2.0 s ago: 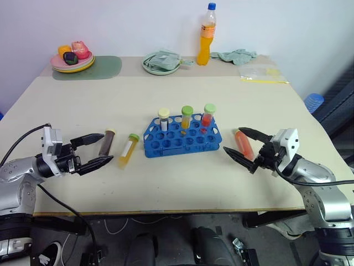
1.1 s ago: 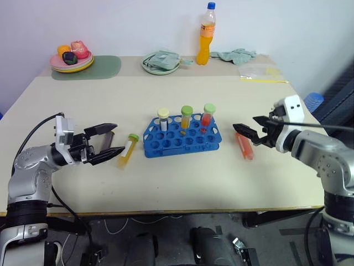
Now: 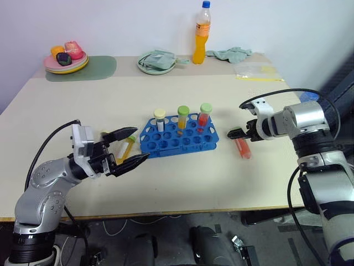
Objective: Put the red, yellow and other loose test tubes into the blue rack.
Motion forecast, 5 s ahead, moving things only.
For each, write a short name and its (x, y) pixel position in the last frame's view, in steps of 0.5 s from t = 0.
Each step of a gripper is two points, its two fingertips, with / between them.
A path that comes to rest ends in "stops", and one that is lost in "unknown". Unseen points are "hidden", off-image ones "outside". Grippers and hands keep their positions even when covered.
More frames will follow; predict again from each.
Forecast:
red test tube with light green cap: (243, 144) (244, 142) (244, 131) (227, 100) (210, 112) (210, 122) (209, 124) (210, 131) stops
left gripper: (138, 129)/(150, 154) (136, 129)/(148, 154) (131, 130)/(141, 154) (135, 117)/(144, 141) (136, 117)/(146, 141) (135, 119)/(144, 143) (134, 120)/(143, 144) (132, 123)/(140, 147) (125, 128)/(136, 149) (120, 131)/(133, 146) (124, 135)/(130, 137)
right gripper: (227, 136)/(231, 131) (233, 138)/(237, 133) (232, 125)/(239, 122) (219, 88)/(230, 85) (204, 100)/(218, 101) (204, 112)/(217, 111) (203, 114)/(217, 114) (200, 117)/(219, 109) (220, 115)/(238, 101) (234, 153)/(240, 127) (222, 144)/(231, 117)

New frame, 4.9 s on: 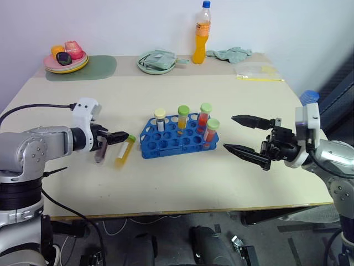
yellow test tube with green cap: (124, 152) (124, 152) (124, 152) (124, 152) (126, 151) (128, 127) (138, 97) (172, 116) (190, 128) (195, 131) (192, 129)
left gripper: (123, 134)/(129, 135) (128, 141)/(133, 145) (127, 143)/(131, 149) (128, 145)/(133, 150) (129, 146)/(133, 151) (127, 124)/(134, 128) (132, 95)/(144, 100) (169, 112)/(177, 120) (189, 123)/(195, 132) (192, 127)/(199, 136) (188, 128)/(197, 135)
right gripper: (223, 145)/(231, 117) (218, 143)/(228, 117) (217, 142)/(227, 116) (216, 141)/(227, 115) (216, 139)/(227, 114) (217, 139)/(228, 114) (220, 139)/(233, 116) (232, 145)/(247, 123) (239, 149)/(254, 127) (240, 148)/(256, 127) (241, 147)/(256, 125)

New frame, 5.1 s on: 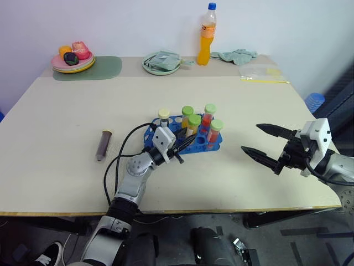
yellow test tube with green cap: (191, 129) (190, 136) stops
dark brown test tube with cream cap: (103, 145) (103, 145) (103, 145) (103, 145) (103, 145) (103, 145) (125, 133) (146, 122) (167, 126) (173, 134) (171, 134)
left gripper: (188, 128)/(196, 135) (180, 125)/(194, 145) (152, 129)/(162, 144) (124, 133)/(131, 142) (105, 135)/(108, 141) (103, 138)/(108, 143) (124, 127)/(130, 134) (144, 117)/(153, 124) (165, 120)/(173, 129) (170, 129)/(178, 138) (168, 131)/(177, 138)
right gripper: (241, 146)/(256, 125) (240, 145)/(255, 122) (235, 143)/(249, 121) (230, 141)/(244, 119) (226, 139)/(240, 117) (226, 140)/(240, 118) (228, 140)/(242, 118) (230, 140)/(244, 118) (233, 141)/(248, 120) stops

